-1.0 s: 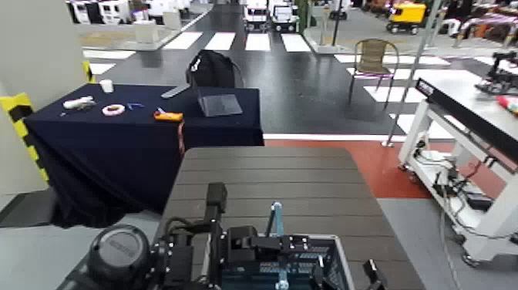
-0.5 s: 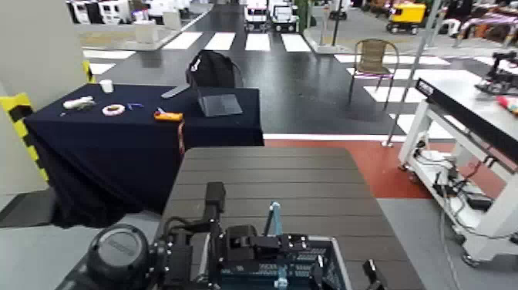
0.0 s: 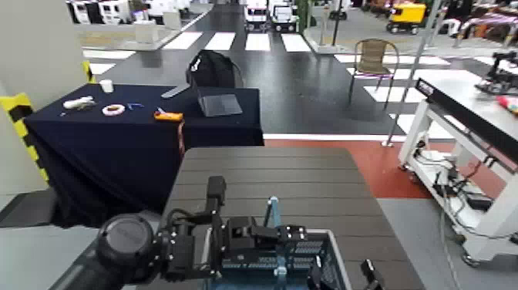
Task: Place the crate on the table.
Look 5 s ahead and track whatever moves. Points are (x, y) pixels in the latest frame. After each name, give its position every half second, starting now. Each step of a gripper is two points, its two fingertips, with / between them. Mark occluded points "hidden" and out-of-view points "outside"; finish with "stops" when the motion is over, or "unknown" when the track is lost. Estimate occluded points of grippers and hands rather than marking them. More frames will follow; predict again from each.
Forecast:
blue plastic crate with handle: (274, 275) (283, 261) (286, 248) (285, 238) (283, 239) (282, 243) (282, 246) stops
robot's left gripper: (306, 232)/(306, 231) (314, 217)/(314, 216) (316, 202)/(316, 202) (311, 193)/(311, 193) (309, 200)/(309, 200) (307, 204)/(307, 203) (306, 211)/(306, 211) (306, 215)/(306, 213) (286, 220)/(291, 215) (251, 206)/(265, 204) (203, 188)/(230, 189)

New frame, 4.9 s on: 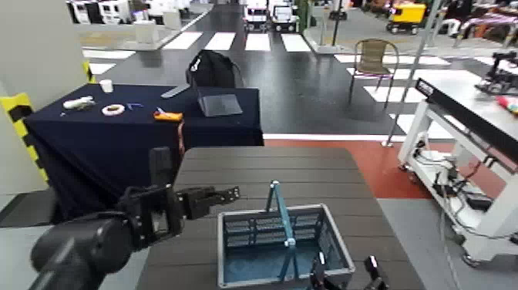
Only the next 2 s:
robot's left gripper: (214, 191)/(238, 191) (173, 187)/(210, 190) (149, 215)/(194, 215) (133, 244)/(186, 241) (128, 252)/(183, 248)
robot's right gripper: (319, 260)/(370, 262) (323, 260)/(374, 262) (326, 261)/(378, 263) (328, 264)/(380, 267) (329, 265)/(382, 268)

